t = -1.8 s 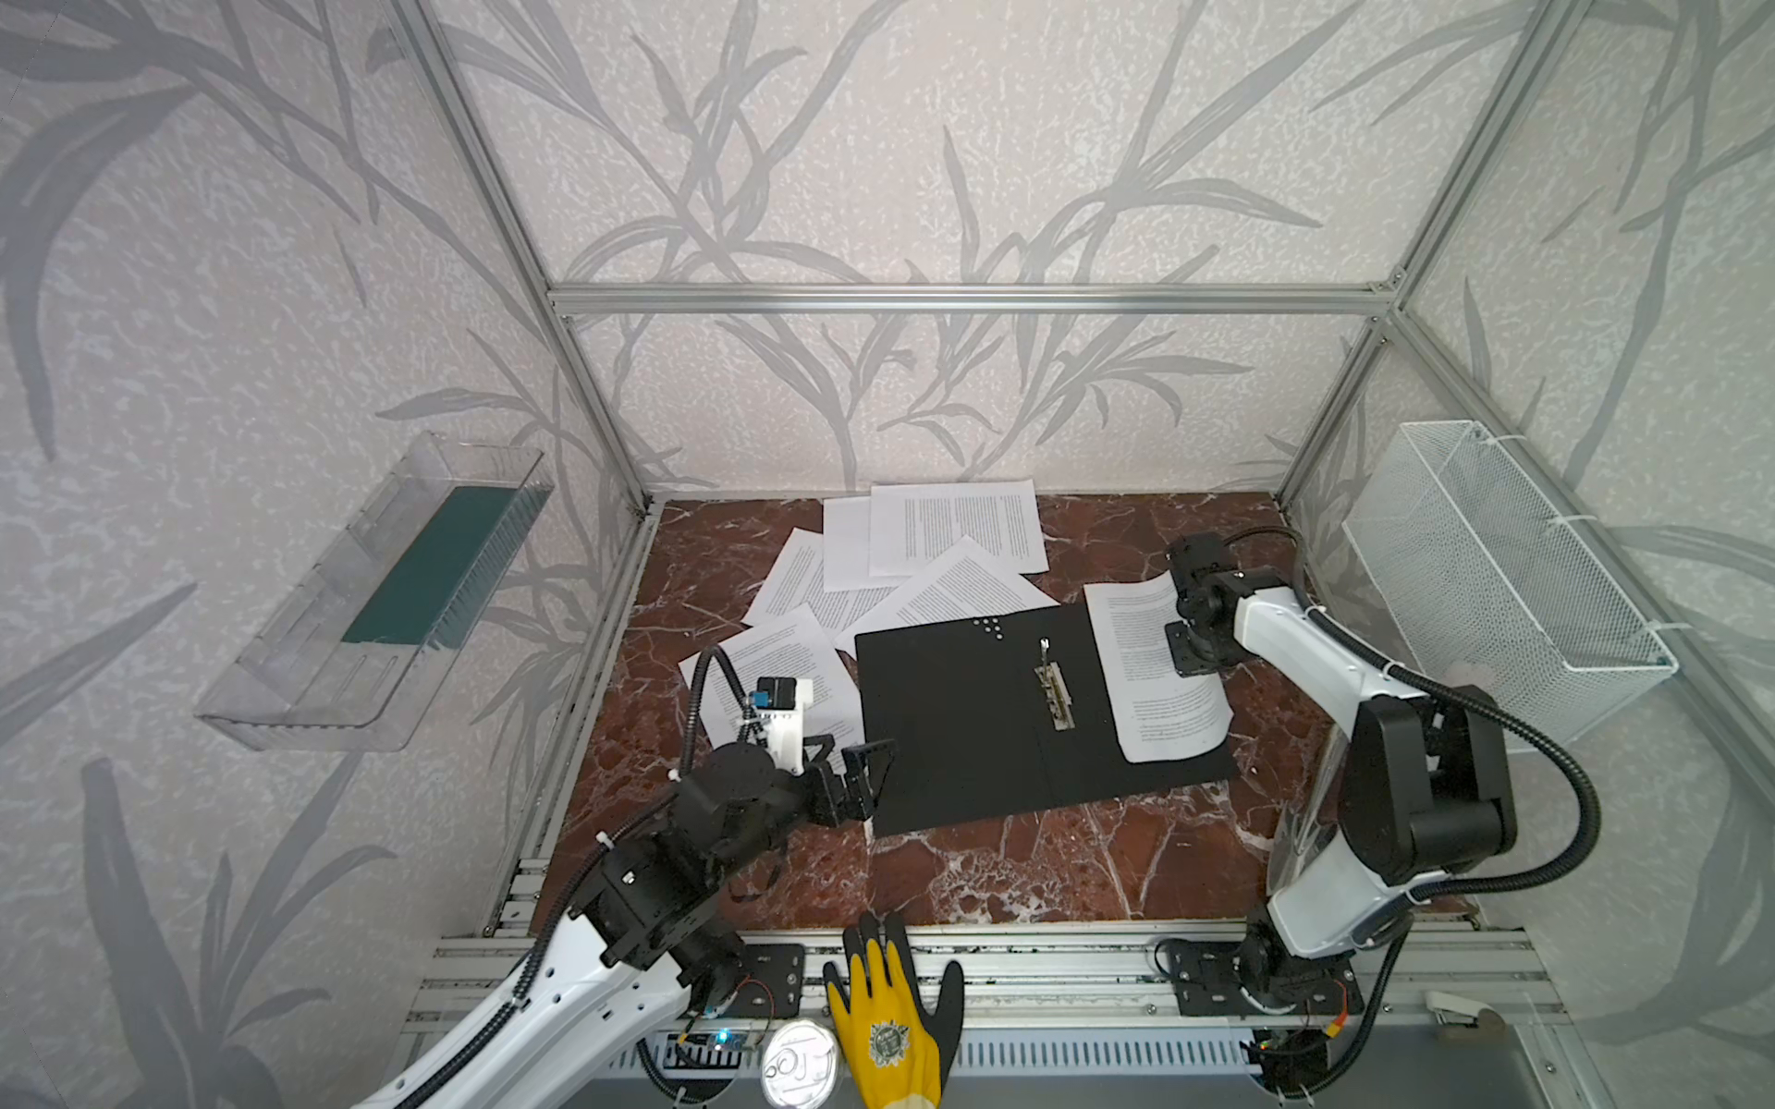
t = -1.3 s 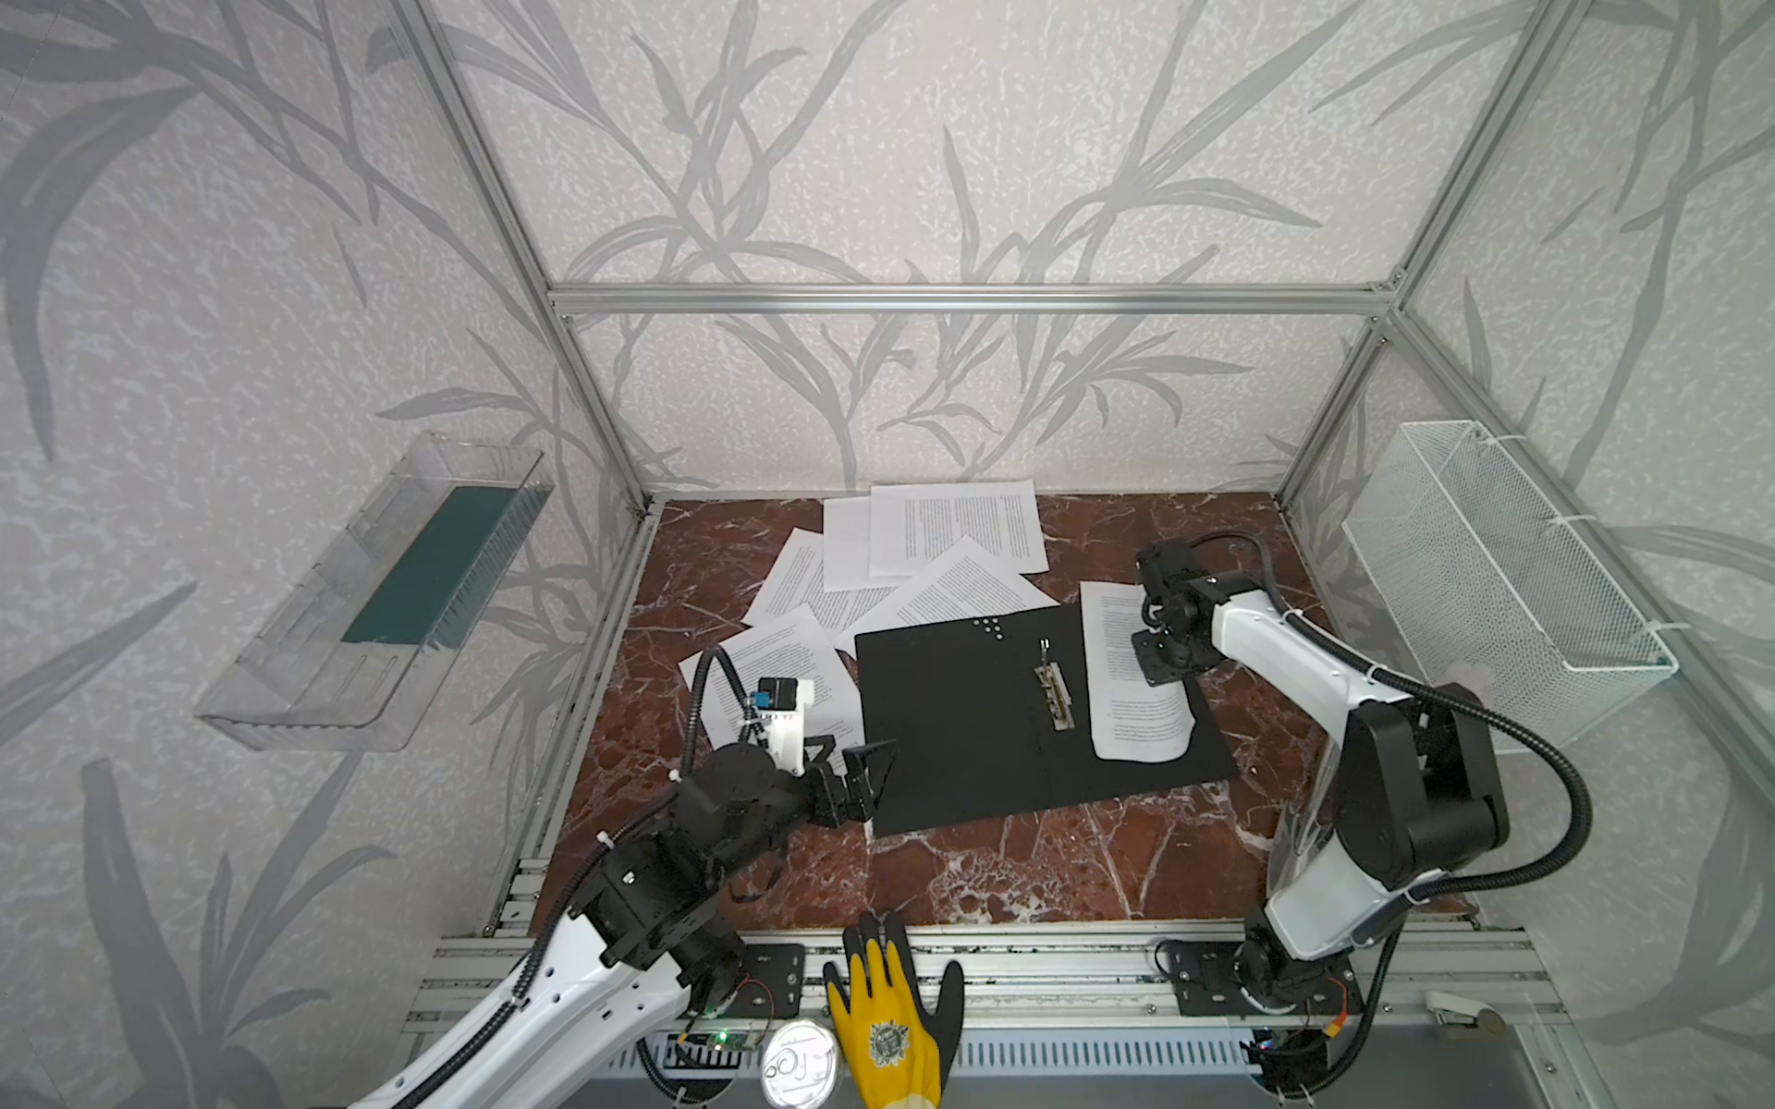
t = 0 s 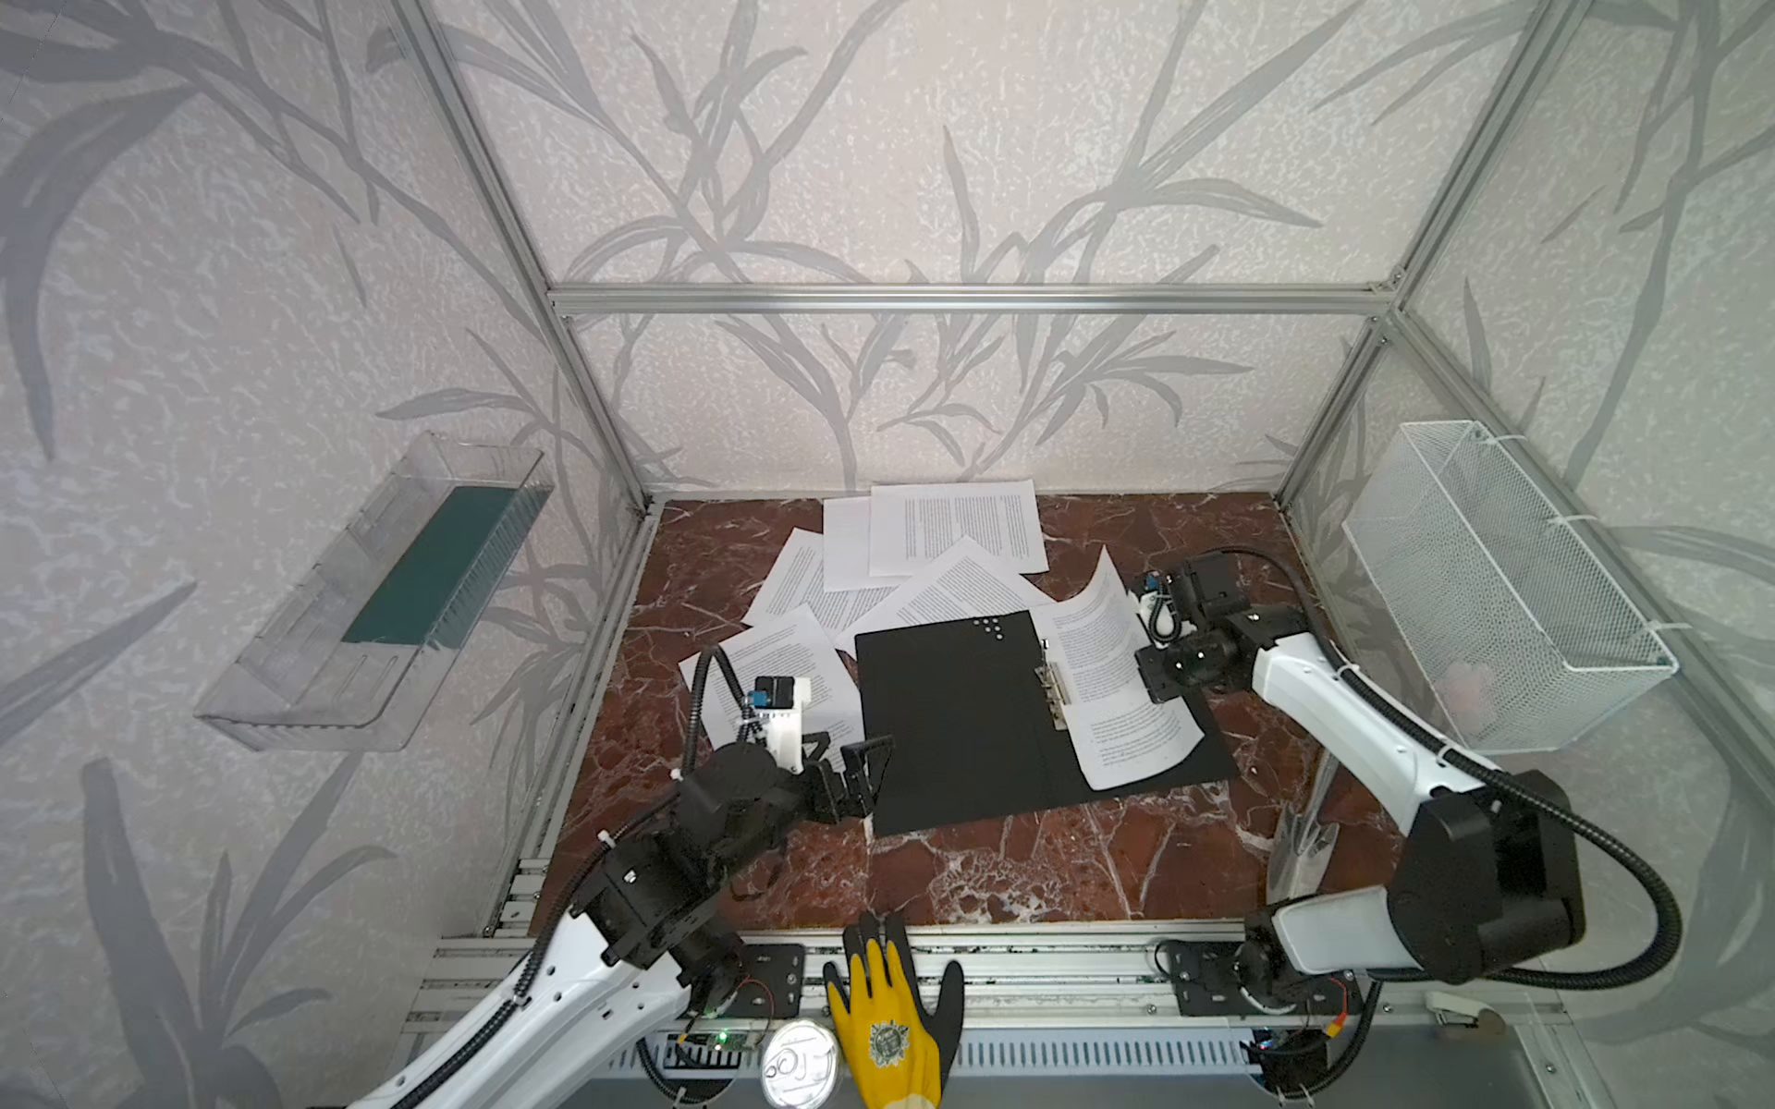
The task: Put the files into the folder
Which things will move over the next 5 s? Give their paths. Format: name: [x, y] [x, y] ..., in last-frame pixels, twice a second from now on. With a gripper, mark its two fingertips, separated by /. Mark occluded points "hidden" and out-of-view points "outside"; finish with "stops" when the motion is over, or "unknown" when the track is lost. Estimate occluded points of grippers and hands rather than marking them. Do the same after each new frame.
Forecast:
robot's left gripper: [832, 738]/[894, 744] [832, 738]/[894, 744] [832, 738]/[894, 744] [832, 738]/[894, 744] [832, 738]/[894, 744] [832, 738]/[894, 744] [832, 738]/[894, 744] [828, 738]/[891, 742] [772, 741]/[842, 732] [738, 762]/[809, 735] [708, 746]/[760, 697]
robot's right gripper: [1153, 674]/[1155, 673] [1156, 682]/[1158, 682] [1152, 686]/[1154, 686] [1166, 683]/[1168, 683] [1163, 680]/[1166, 680] [1154, 682]/[1156, 682] [1141, 682]/[1164, 682] [1128, 678]/[1195, 678] [1161, 591]/[1230, 602] [988, 687]/[1043, 674] [935, 754]/[986, 721]

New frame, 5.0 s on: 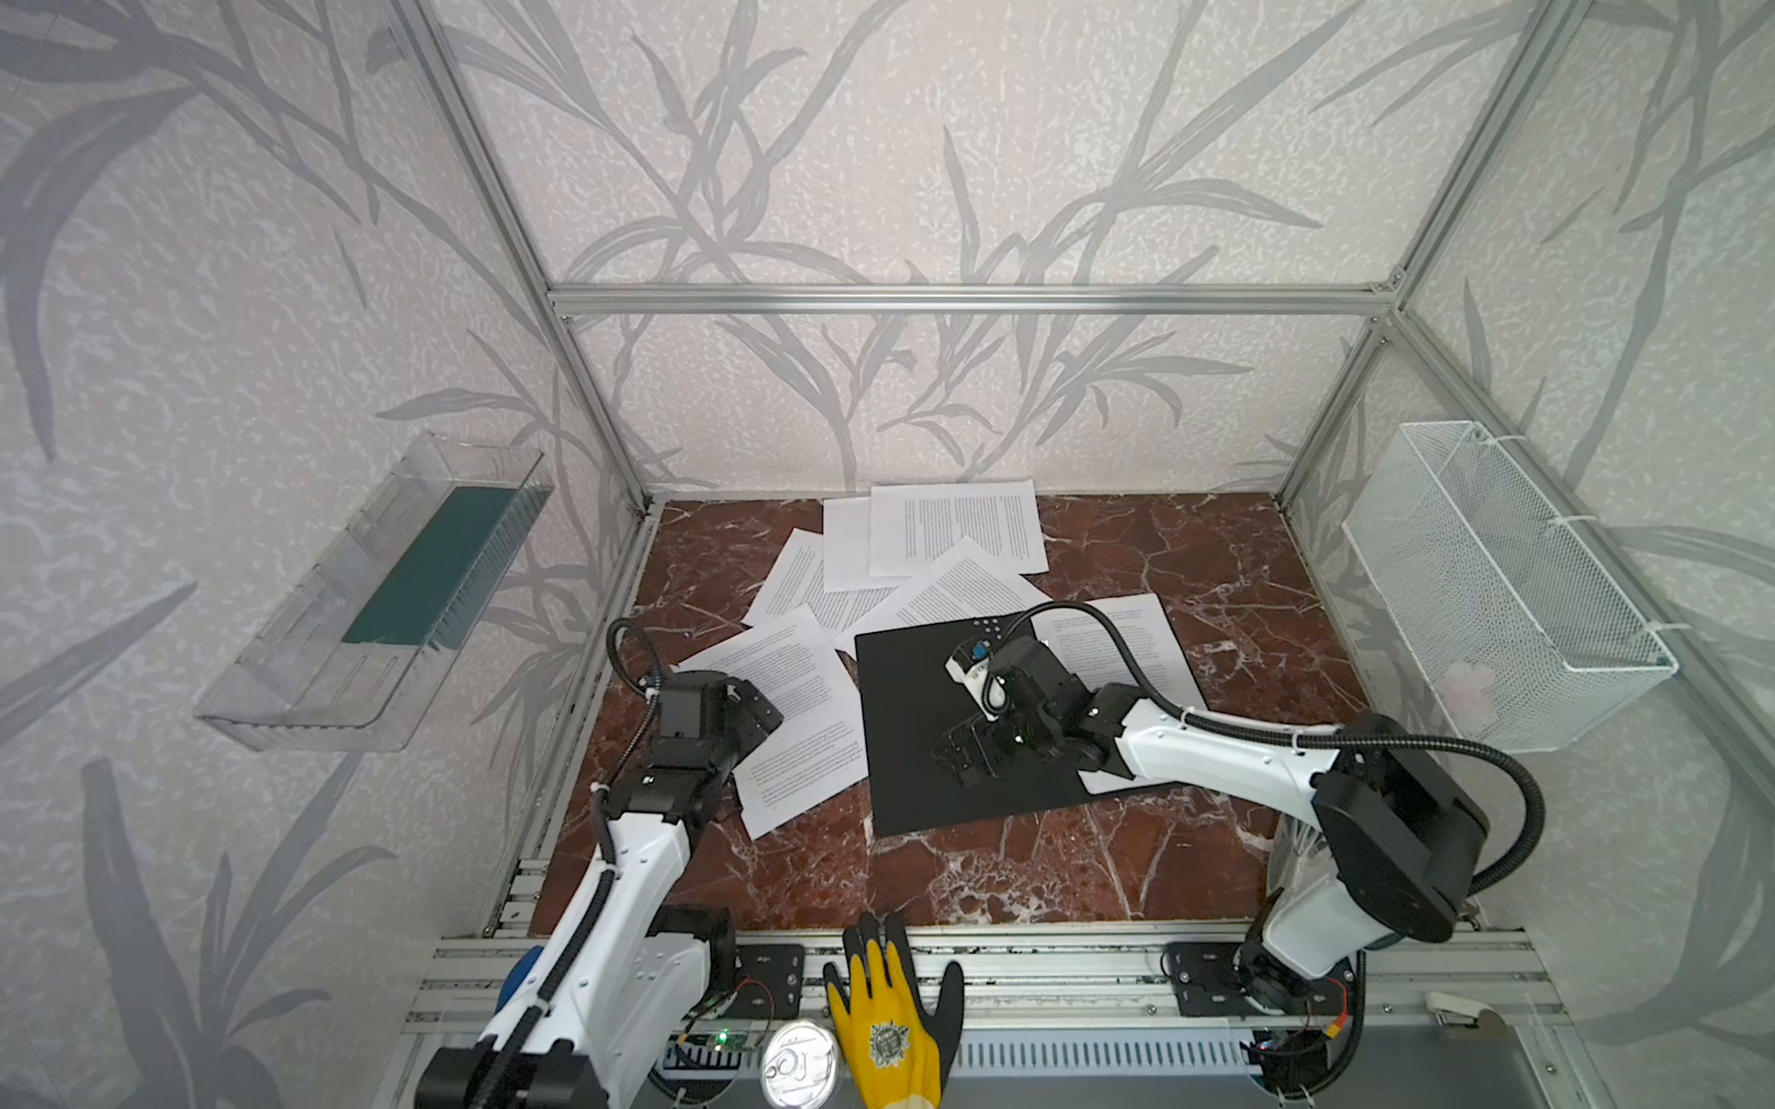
printed white paper sheet: [785, 715] [785, 715] [790, 716] [797, 717] [803, 718] [804, 717] [802, 710] [799, 698] [798, 684] [910, 691] [1047, 683]
robot's left gripper: [708, 746]/[760, 697] [693, 727]/[719, 674] [696, 740]/[718, 688] [719, 723]/[741, 675] [751, 742]/[775, 698] [753, 755]/[778, 711] [767, 748]/[778, 727] [766, 712]/[767, 711] [766, 677]/[767, 676] [907, 656]/[909, 656] [1105, 687]/[1107, 688]
robot's right gripper: [935, 754]/[986, 721] [928, 771]/[974, 734] [915, 769]/[956, 735] [907, 767]/[947, 735] [901, 767]/[938, 737] [899, 768]/[936, 738] [903, 772]/[944, 739] [940, 733]/[985, 702] [982, 698]/[1033, 678] [1052, 660]/[1107, 662] [1106, 655]/[1163, 674]

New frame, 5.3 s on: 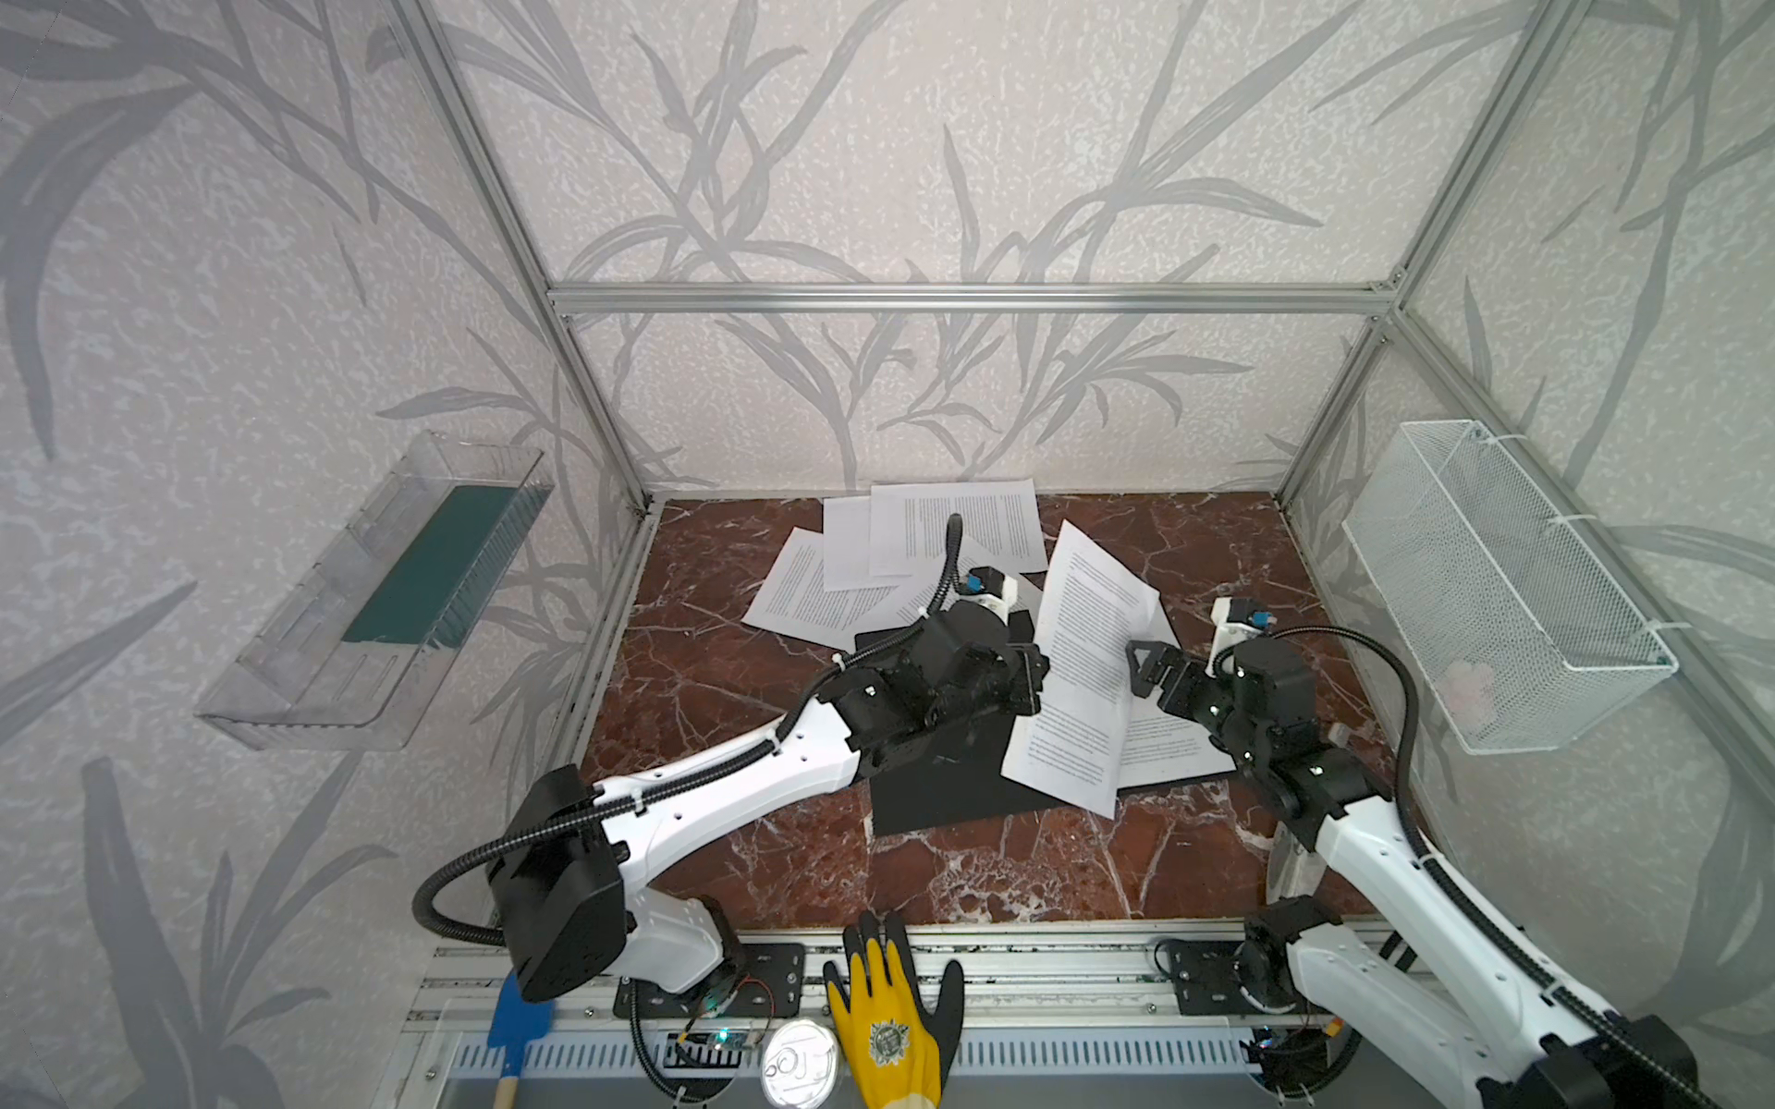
printed white paper sheet: [1082, 665] [1043, 688] [1034, 690] [1025, 689] [1022, 687] [1027, 685] [1031, 682] [1063, 670] [1094, 656] [1102, 659] [1106, 664]
robot's left gripper: [1045, 662]/[1047, 662] [987, 680]/[989, 680] [971, 681]/[973, 680] [962, 688]/[964, 688] [963, 691]/[964, 690] [967, 688]/[968, 687] [953, 675]/[987, 661] [908, 676]/[968, 669] [881, 717]/[942, 721] stops
robot's right gripper: [1131, 646]/[1189, 667] [1096, 683]/[1150, 703] [1076, 688]/[1129, 708] [1065, 683]/[1113, 703] [1056, 687]/[1082, 699] [1064, 689]/[1067, 691] [1079, 685]/[1081, 686] [1105, 672]/[1106, 672] [1139, 655]/[1141, 655] [1152, 626]/[1155, 625] [1162, 649]/[1164, 648]

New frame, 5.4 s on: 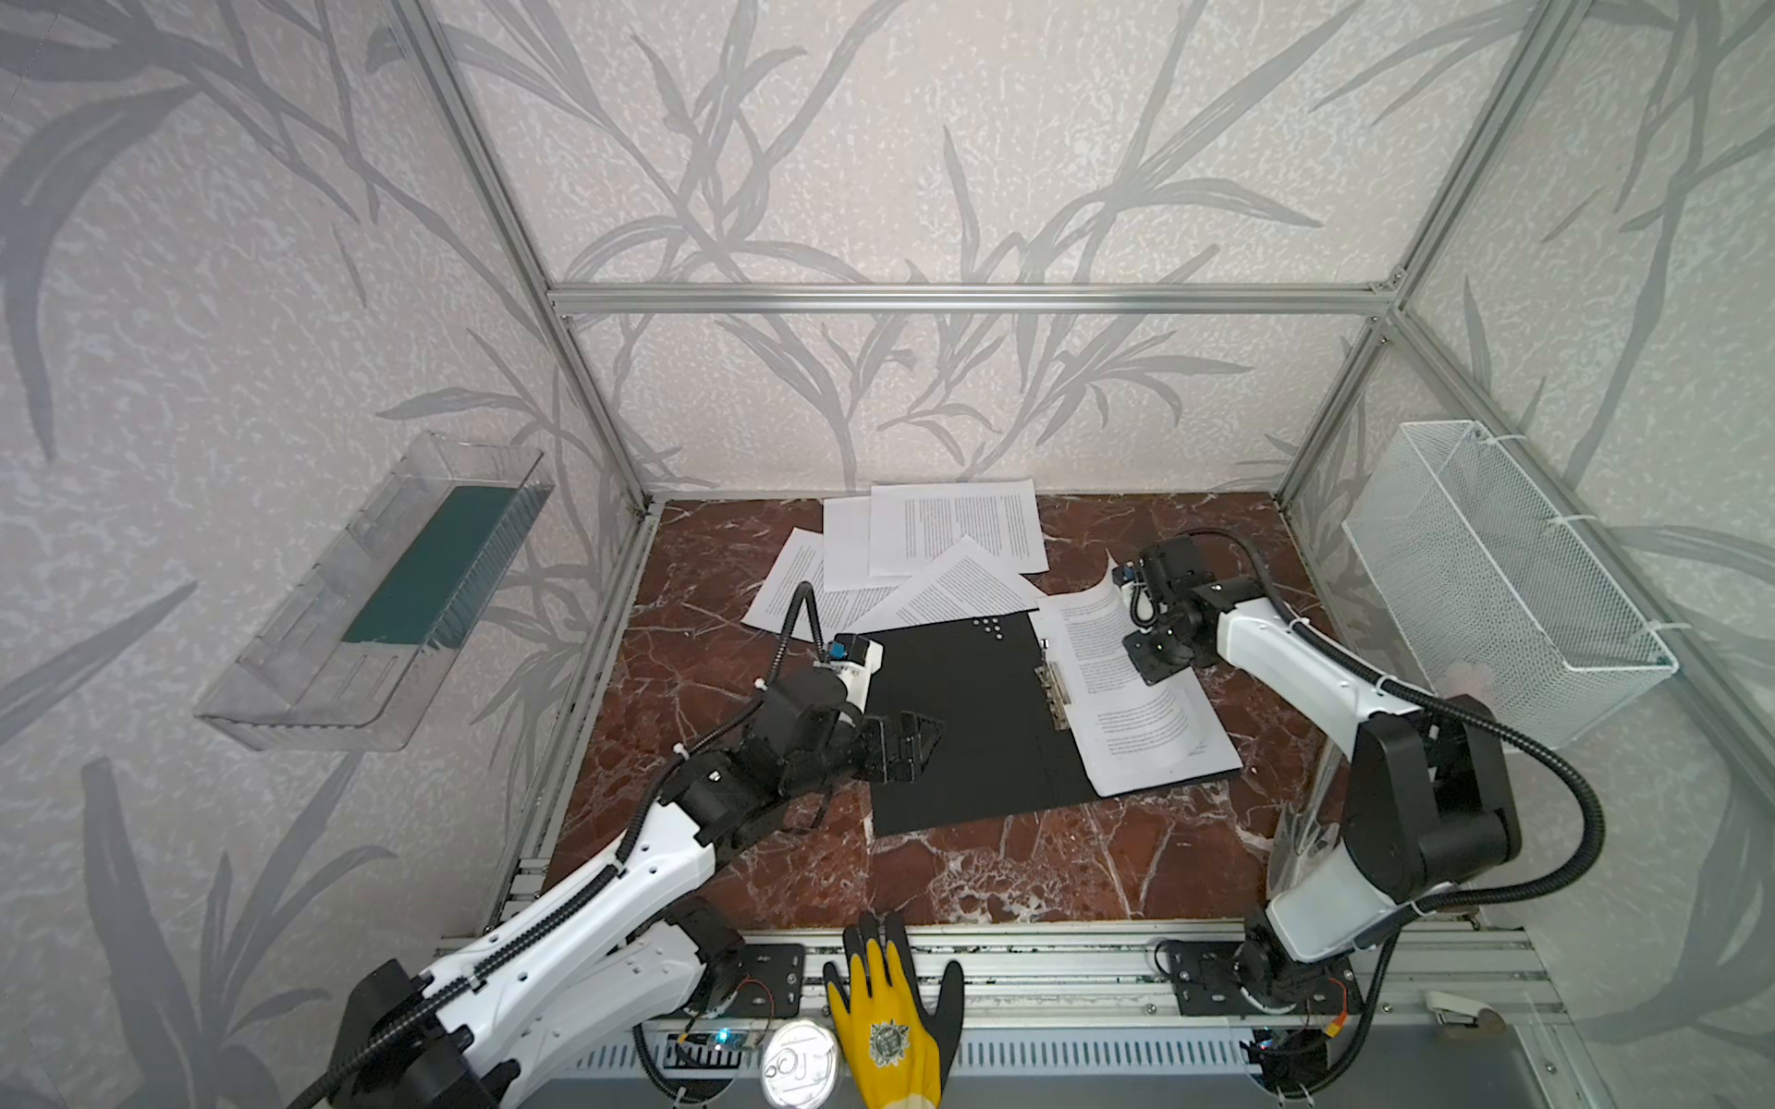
robot's left gripper: [882, 723]/[943, 730] [880, 722]/[942, 730] [880, 722]/[942, 729] [879, 721]/[941, 729] [877, 721]/[940, 728] [877, 722]/[940, 728] [875, 720]/[938, 726] [815, 722]/[881, 714] [775, 679]/[829, 641] [786, 670]/[821, 628] [807, 629]/[832, 589]
robot's right gripper: [1154, 658]/[1156, 657] [1150, 664]/[1152, 663] [1153, 665]/[1155, 664] [1158, 666]/[1160, 665] [1159, 668]/[1161, 667] [1151, 669]/[1154, 667] [1135, 676]/[1198, 647] [1105, 618]/[1174, 618] [1040, 706]/[1102, 691] [996, 728]/[1054, 705] [981, 746]/[1037, 721]

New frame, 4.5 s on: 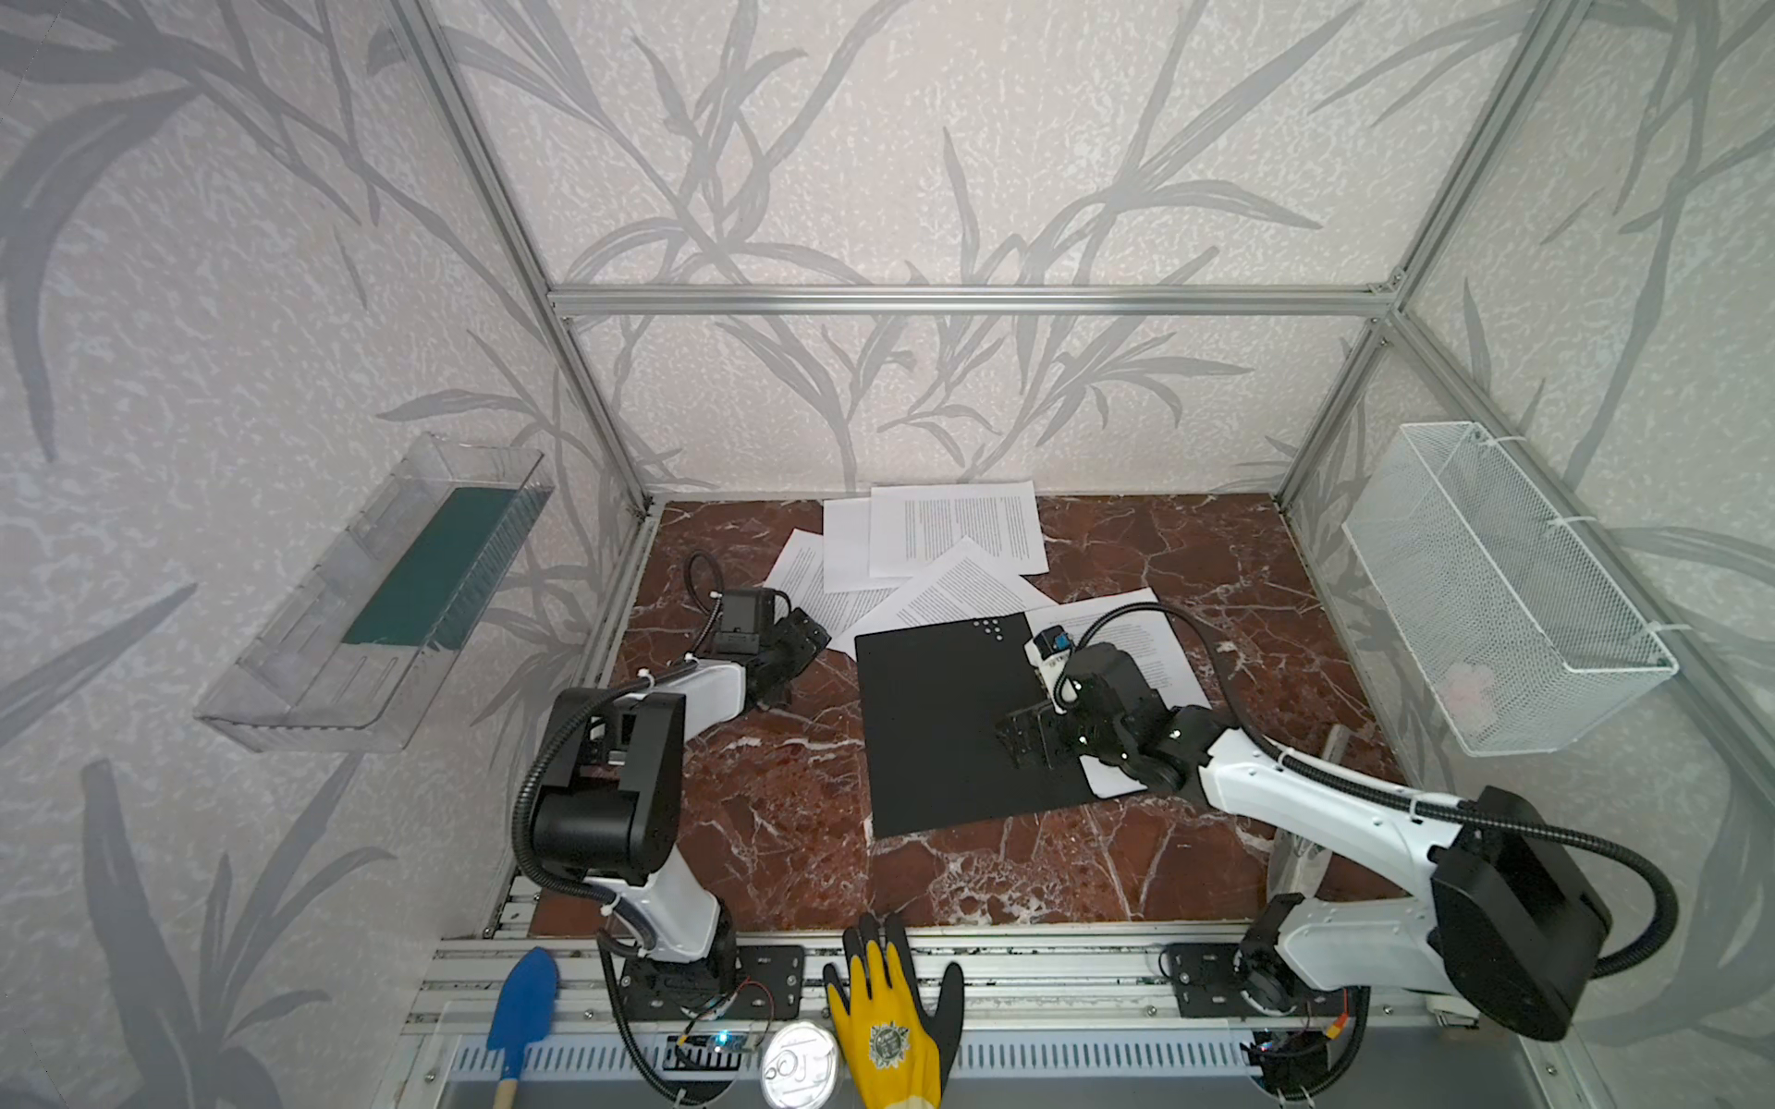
printed white paper sheet: [838, 599] [849, 591] [856, 585] [857, 585] [857, 585] [857, 585] [855, 585] [835, 585] [850, 578] [980, 625] [1098, 673]
robot's left gripper: [786, 670]/[821, 628] [807, 629]/[832, 589] [809, 611]/[827, 574] [776, 610]/[796, 571] [760, 597]/[781, 556] [784, 594]/[802, 554] [800, 589]/[804, 579] [792, 574]/[792, 573] [819, 528]/[820, 527] [1003, 552]/[1004, 553] [1126, 652]/[1127, 653]
robot's right gripper: [996, 728]/[1054, 705] [981, 746]/[1037, 721] [974, 756]/[1029, 731] [971, 755]/[1025, 730] [968, 754]/[1023, 730] [968, 754]/[1022, 730] [966, 756]/[1021, 732] [973, 735]/[1028, 711] [1024, 692]/[1083, 678] [1113, 658]/[1176, 666] [1160, 655]/[1221, 680]

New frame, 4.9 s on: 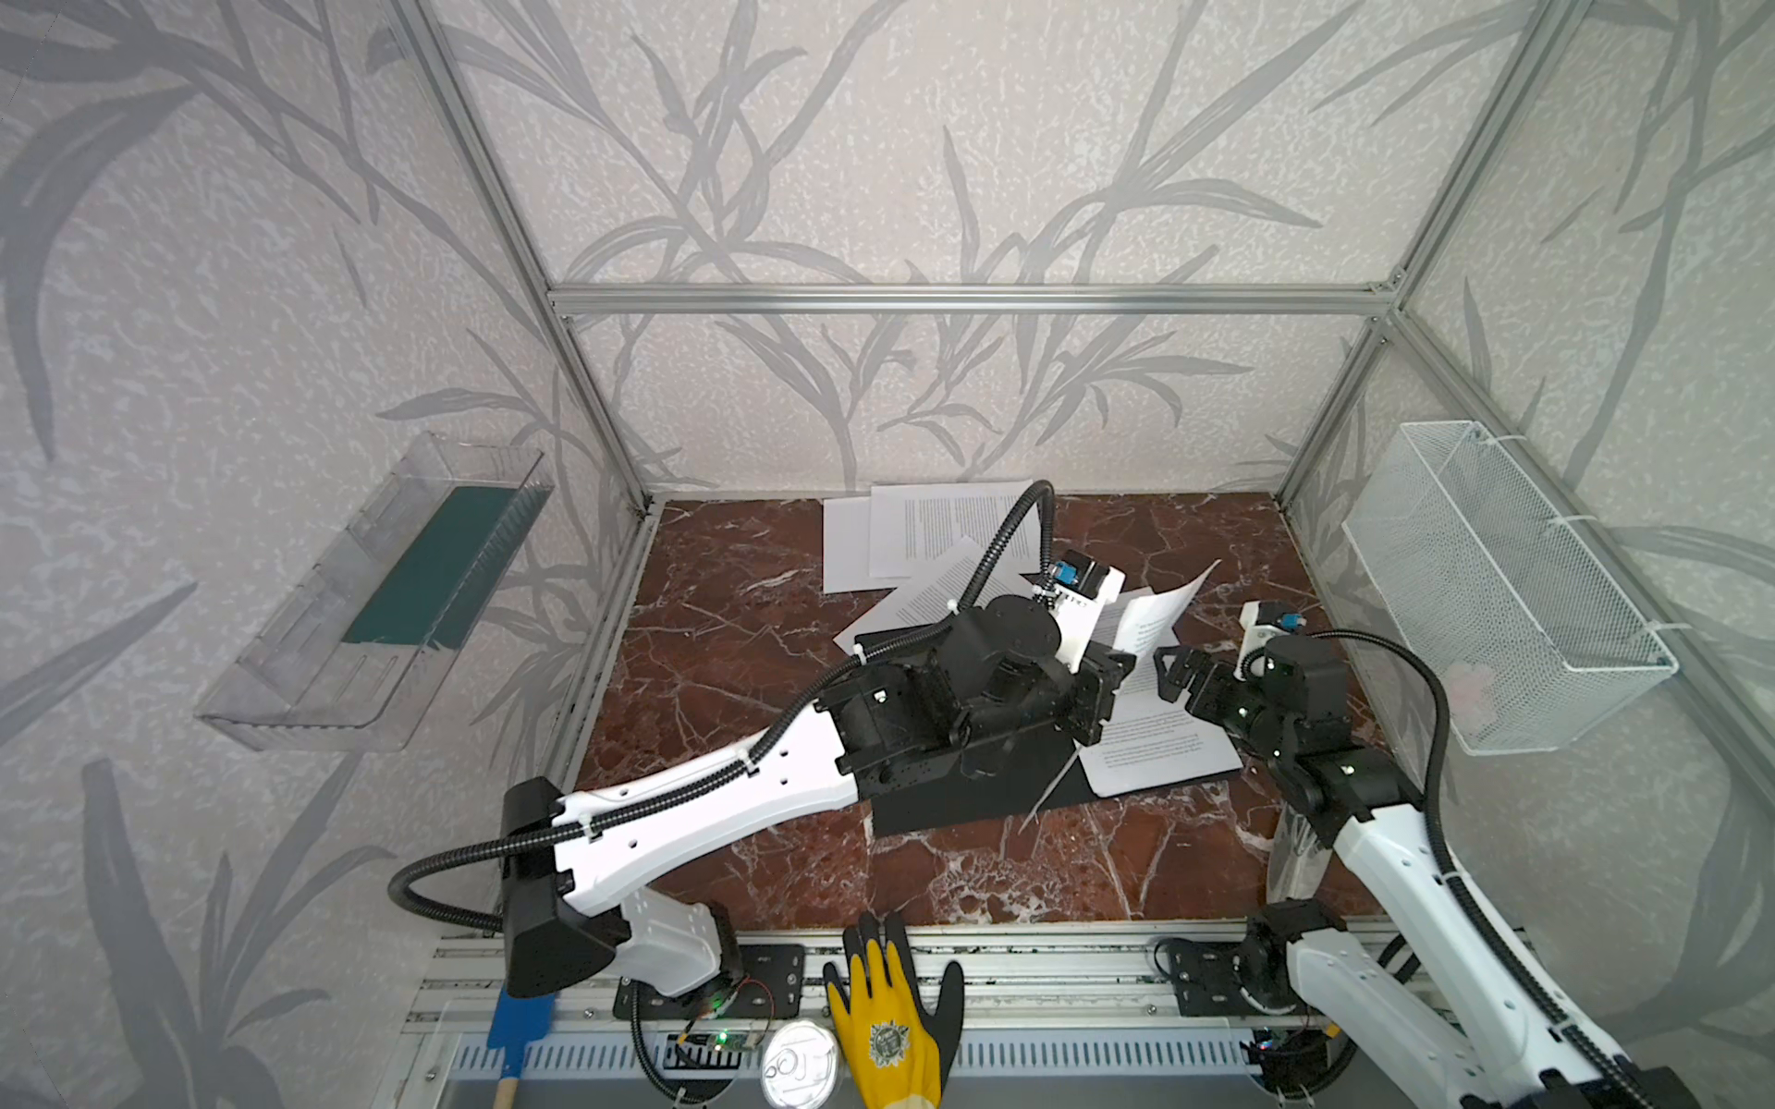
printed white paper sheet: [1104, 674] [1073, 672] [1047, 676] [1031, 672] [1028, 668] [1033, 667] [1043, 663] [1077, 647] [1112, 635] [1142, 638] [1123, 651]
robot's left gripper: [1129, 656]/[1131, 657] [1023, 596]/[1024, 596] [978, 620]/[979, 620] [964, 620]/[965, 620] [959, 625]/[959, 624] [959, 627]/[960, 627] [943, 615]/[985, 594] [936, 629]/[985, 623] [857, 719]/[910, 727] stops
robot's right gripper: [1157, 653]/[1218, 677] [1168, 655]/[1230, 678] [1136, 667]/[1193, 687] [1084, 686]/[1136, 704] [1062, 676]/[1100, 685] [1077, 678]/[1082, 679] [1098, 673]/[1100, 673] [1130, 662]/[1133, 662] [1180, 647]/[1182, 647] [1186, 645]/[1188, 645] [1160, 661]/[1162, 660]

